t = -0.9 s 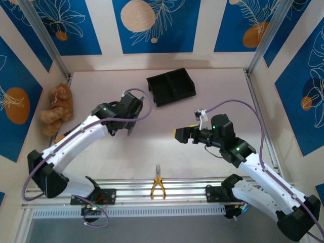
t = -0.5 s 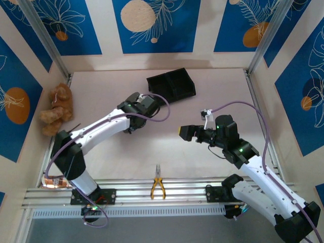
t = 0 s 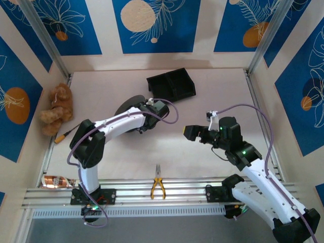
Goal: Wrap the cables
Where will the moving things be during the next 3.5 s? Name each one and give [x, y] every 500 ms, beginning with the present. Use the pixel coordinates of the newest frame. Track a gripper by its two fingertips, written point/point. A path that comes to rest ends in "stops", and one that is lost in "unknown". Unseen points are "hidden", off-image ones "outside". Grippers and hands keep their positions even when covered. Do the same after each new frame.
robot's left gripper: [131, 114]/[132, 114] [136, 116]/[144, 122] [132, 113]/[151, 120] [107, 123]/[128, 126] [90, 125]/[109, 121] [92, 121]/[110, 120] [93, 117]/[111, 117] [95, 116]/[113, 117]
robot's right gripper: [184, 128]/[198, 129] [186, 129]/[199, 130] [188, 131]/[201, 131] [194, 130]/[209, 127] [217, 118]/[233, 123] [215, 120]/[231, 125] [203, 116]/[220, 115] [205, 112]/[221, 111]

